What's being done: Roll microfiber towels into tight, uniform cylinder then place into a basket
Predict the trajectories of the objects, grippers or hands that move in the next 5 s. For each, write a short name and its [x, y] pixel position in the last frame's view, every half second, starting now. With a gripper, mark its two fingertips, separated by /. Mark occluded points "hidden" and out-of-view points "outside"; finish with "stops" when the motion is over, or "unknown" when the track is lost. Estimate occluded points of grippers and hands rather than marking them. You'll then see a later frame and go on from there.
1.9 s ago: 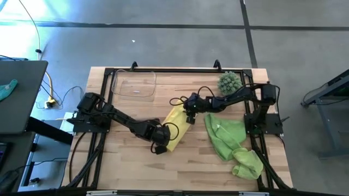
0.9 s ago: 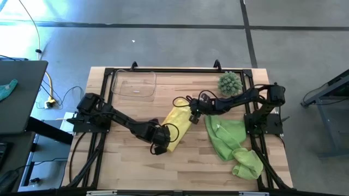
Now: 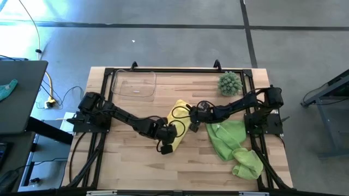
yellow microfiber towel: [178, 124] [181, 119] [182, 118] [182, 118] [182, 118] [183, 118] [186, 119] stops
robot's left gripper: [172, 136]/[173, 139] [166, 136]/[166, 140] [161, 134]/[161, 138] [160, 122]/[161, 126] [171, 128]/[171, 132] [174, 135]/[174, 138] [183, 134]/[183, 138] [176, 137]/[175, 141] [175, 137]/[173, 140] [173, 137]/[171, 139] [171, 134]/[168, 136]
robot's right gripper: [190, 117]/[192, 114] [193, 108]/[194, 104] [197, 116]/[198, 111] [199, 122]/[200, 118] [187, 121]/[189, 117] [186, 124]/[186, 120] [192, 123]/[192, 118] [203, 129]/[203, 124] [204, 126]/[204, 122] [197, 134]/[196, 130] [194, 137]/[194, 130]

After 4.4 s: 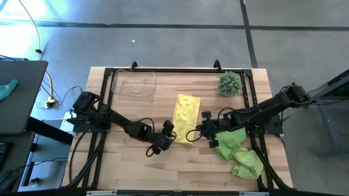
robot's right gripper: [198, 135]/[197, 130] [194, 135]/[194, 129] [196, 142]/[195, 135] [196, 143]/[196, 135] [196, 145]/[196, 137] [196, 146]/[194, 139] [193, 147]/[191, 140] [196, 150]/[194, 143] [194, 146]/[192, 139] [192, 147]/[191, 141] [192, 145]/[192, 144]

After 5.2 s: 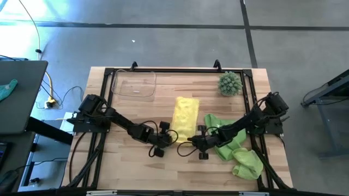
yellow microfiber towel: [185, 120] [178, 122] [177, 120] [176, 117] [173, 112] [171, 110] stops
robot's left gripper: [171, 141]/[171, 141] [171, 143]/[171, 143] [171, 140]/[171, 140] [169, 137]/[169, 137] [168, 133]/[168, 133] [166, 131]/[166, 131] [164, 131]/[164, 131] [164, 130]/[164, 130] [164, 130]/[164, 130] [164, 129]/[164, 129] [161, 124]/[163, 128]
robot's right gripper: [193, 144]/[193, 144] [190, 143]/[190, 143] [190, 140]/[190, 140] [189, 136]/[189, 136] [188, 129]/[188, 129] [186, 123]/[186, 123] [185, 122]/[186, 121] [185, 134]/[185, 132] [180, 125]/[181, 123] stops

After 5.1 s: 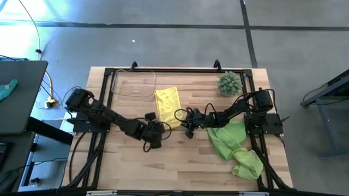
yellow microfiber towel: [169, 109] [169, 109] [169, 109] [171, 110] [173, 112] [173, 112] [171, 113] [173, 122] [175, 124] [175, 122] [175, 120]
robot's left gripper: [162, 127]/[162, 131] [165, 127]/[165, 134] [165, 125]/[165, 130] [165, 130]/[165, 130] [166, 132]/[166, 132] [166, 132]/[166, 132] [167, 136]/[167, 136] [165, 145]/[166, 145] [166, 141]/[166, 141] [167, 141]/[167, 141] [165, 137]/[166, 137]
robot's right gripper: [181, 125]/[182, 123] [181, 125]/[182, 123] [181, 126]/[182, 123] [185, 132]/[185, 130] [182, 138]/[181, 131] [183, 132]/[182, 127] [185, 130]/[185, 128] [183, 142]/[183, 142] [183, 139]/[183, 139] [183, 141]/[183, 141] [182, 138]/[182, 137]

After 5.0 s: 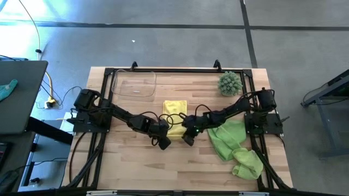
robot's left gripper: [165, 137]/[166, 137] [165, 137]/[165, 137] [165, 137]/[165, 137] [165, 137]/[166, 137] [166, 137]/[166, 137] [166, 136]/[166, 136] [165, 135]/[166, 137] [163, 131]/[163, 136] [167, 135]/[166, 141] [169, 130]/[168, 136] [169, 136]/[169, 139]
robot's right gripper: [182, 138]/[182, 137] [187, 143]/[186, 139] [182, 143]/[181, 139] [181, 142]/[180, 138] [179, 139]/[178, 135] [182, 138]/[181, 133] [184, 139]/[184, 133] stops

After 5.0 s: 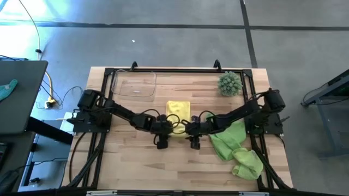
robot's right gripper: [185, 139]/[185, 133] [189, 148]/[187, 142] [186, 146]/[185, 141] [185, 142]/[184, 136] [185, 140]/[184, 134] [186, 137]/[186, 136] stops

